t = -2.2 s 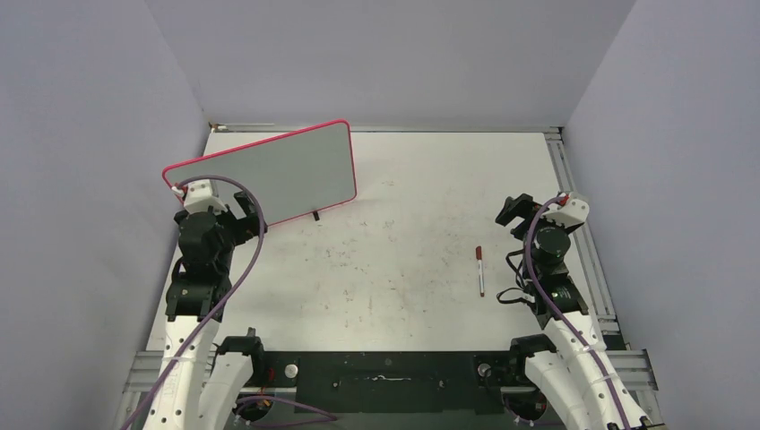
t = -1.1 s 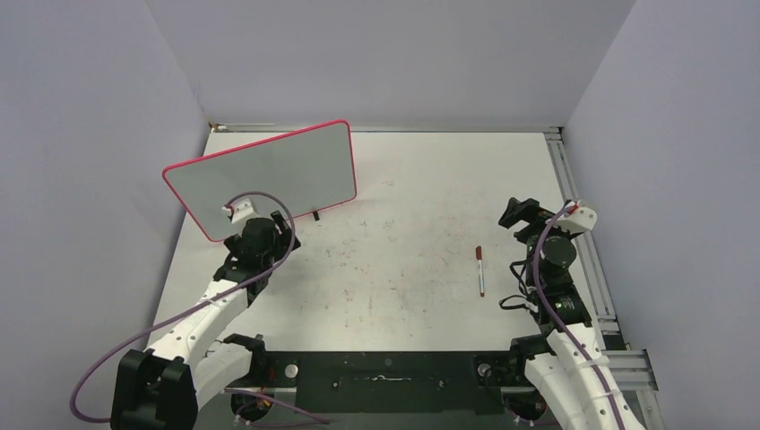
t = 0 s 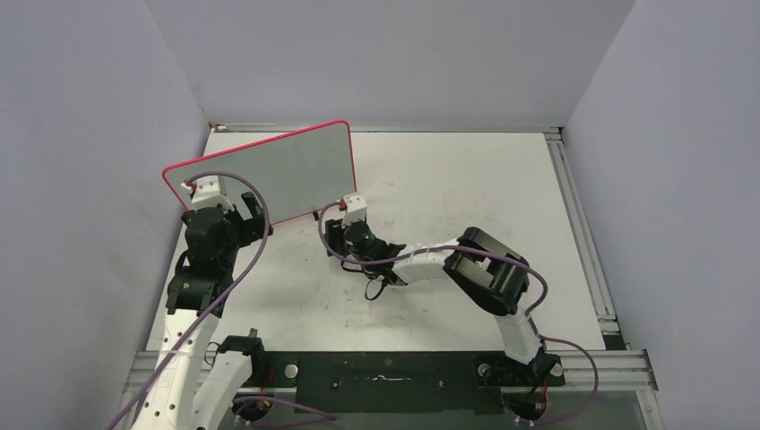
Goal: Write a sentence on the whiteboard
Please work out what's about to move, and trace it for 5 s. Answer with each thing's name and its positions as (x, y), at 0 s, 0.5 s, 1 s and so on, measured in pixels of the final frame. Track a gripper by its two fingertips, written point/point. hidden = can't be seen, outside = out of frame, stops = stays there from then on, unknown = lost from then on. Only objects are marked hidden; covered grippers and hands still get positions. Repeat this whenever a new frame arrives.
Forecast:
red-framed whiteboard: (268, 181) (268, 181) (268, 181) (280, 185) (294, 191) (322, 200) (343, 204) stops
robot's left gripper: (224, 222)/(263, 210) (222, 223)/(262, 212) (222, 223)/(262, 212) (223, 223)/(263, 213) (230, 222)/(270, 214) (250, 220)/(288, 221) (240, 208)/(281, 211) (233, 209)/(275, 211) (241, 212)/(282, 216) (261, 217)/(298, 226) (283, 223)/(316, 239)
robot's right gripper: (325, 236)/(343, 229) (308, 228)/(321, 223) (308, 221)/(324, 217) (310, 215)/(321, 211) (327, 221)/(333, 219) (367, 234)/(373, 232) (380, 242)/(405, 234) (413, 239)/(447, 234) (474, 251)/(504, 257) (474, 264)/(495, 268) (477, 267)/(482, 268)

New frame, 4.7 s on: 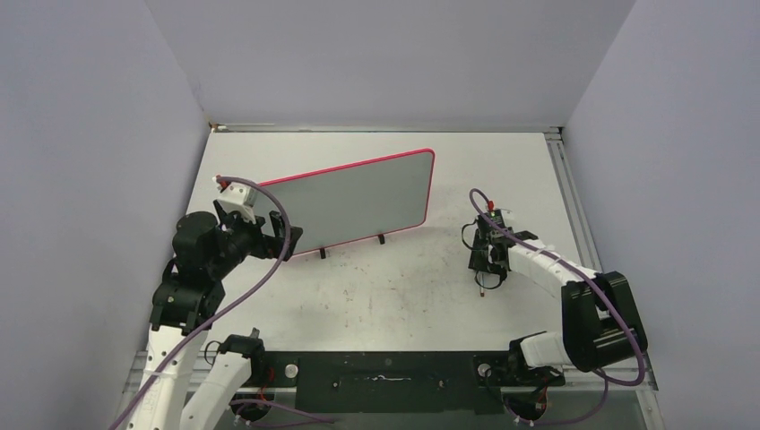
white marker pen: (480, 272) (477, 271) (438, 295) (417, 338) (410, 342) (408, 324) (406, 313) hidden hidden hidden hidden
red marker cap: hidden hidden (426, 277) (398, 323) hidden hidden hidden hidden hidden hidden hidden
robot's left gripper: (265, 218)/(301, 228) (304, 229)/(333, 253) (360, 277)/(369, 319) (381, 302)/(380, 345) (390, 321)/(388, 343) (389, 331)/(389, 335) (384, 316)/(385, 321) stops
robot's right gripper: (477, 267)/(490, 270) (474, 267)/(478, 268) (432, 293)/(436, 292) (409, 335)/(411, 334) (399, 339)/(401, 338) (397, 339)/(401, 335) (400, 311)/(411, 303) (394, 322)/(401, 316) stops

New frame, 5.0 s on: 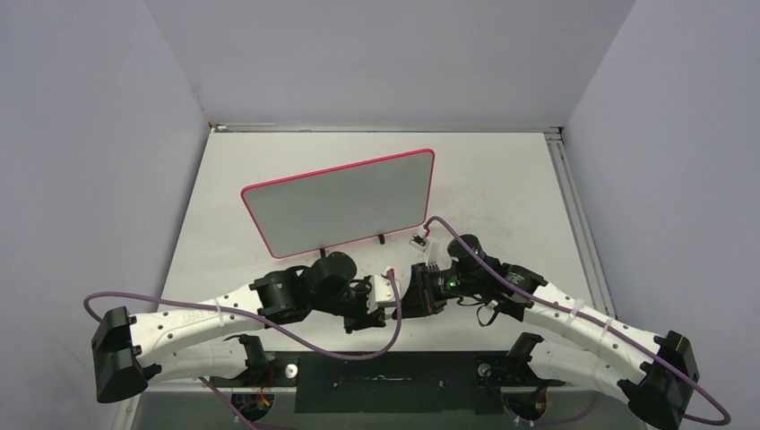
white marker pen: hidden (422, 289) (439, 280) (457, 264) (462, 255) (446, 240) (406, 231) (357, 230) (308, 230) (287, 226) (286, 223)
robot's left gripper: (385, 318)/(386, 322) (395, 301)/(395, 306) (375, 296)/(377, 301) (376, 285)/(380, 288) (370, 285)/(387, 297) (352, 220)/(379, 239) (249, 181)/(288, 190) (220, 189)/(255, 181) (232, 178)/(263, 170) (247, 178)/(269, 173) (246, 177)/(268, 173)
robot's right gripper: (394, 316)/(396, 315) (405, 300)/(407, 298) (430, 287)/(433, 284) (455, 255)/(460, 253) (454, 253)/(459, 251) (446, 231)/(451, 229) (381, 246)/(386, 242) (316, 240)/(321, 236) (288, 233)/(293, 228) (281, 224)/(286, 219) (281, 220)/(286, 216)

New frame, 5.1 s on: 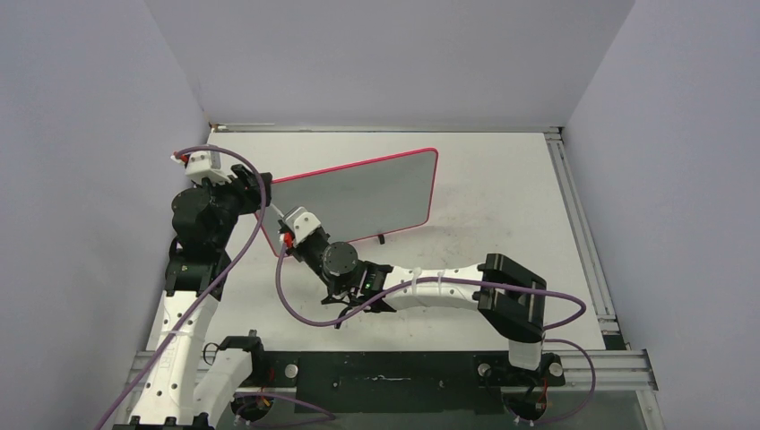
robot's right gripper: (281, 219)/(286, 215) (283, 220)/(288, 215) (287, 231)/(292, 227) (285, 234)/(290, 229) (281, 221)/(286, 217) (283, 217)/(288, 212) (290, 221)/(295, 217) (288, 223)/(293, 219) (283, 223)/(288, 219) (284, 224)/(289, 220) (288, 233)/(293, 229)

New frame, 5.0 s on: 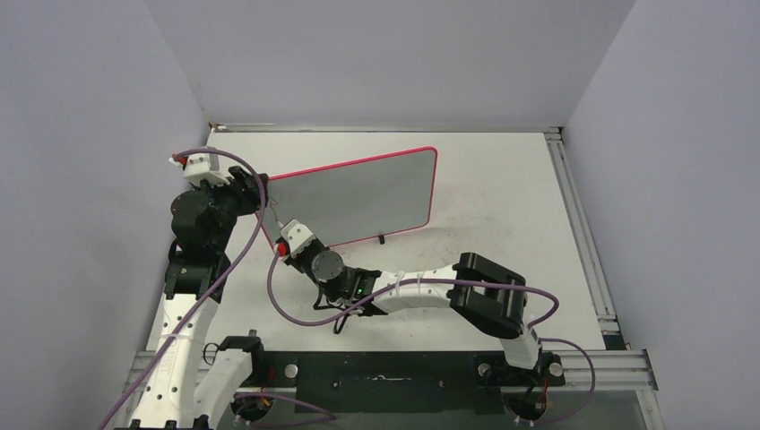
white marker pen: (289, 234) (291, 239) (304, 239) (302, 231) (300, 224) stops
robot's right gripper: (288, 234)/(293, 230) (290, 242)/(294, 238) (299, 238)/(304, 234) (304, 230)/(308, 225) (297, 221)/(301, 216) stops

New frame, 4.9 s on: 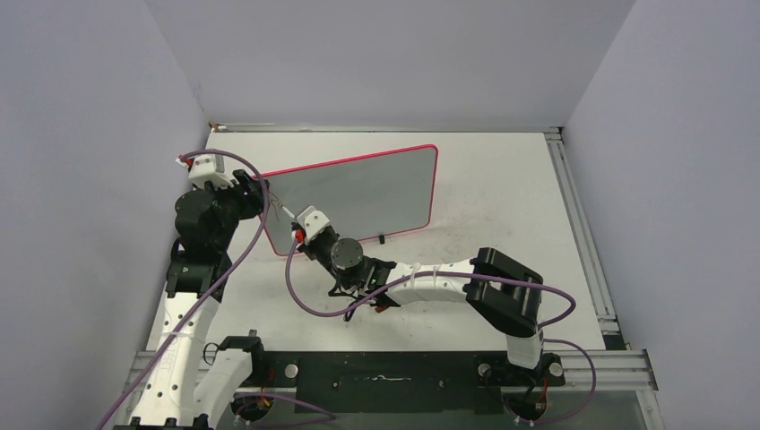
white marker pen: (298, 223) (297, 222) (295, 225) (297, 223) (303, 218) (302, 217) (302, 219) (305, 223) (302, 224) (308, 232) (359, 220)
robot's right gripper: (295, 220)/(299, 216) (294, 220)/(298, 216) (292, 222)/(296, 218) (293, 222)/(298, 217) (300, 214)/(305, 210) (298, 215)/(303, 211) (299, 215)/(304, 211) (305, 222)/(310, 218) (299, 222)/(304, 218) (296, 233)/(301, 228) (349, 213)/(355, 209)

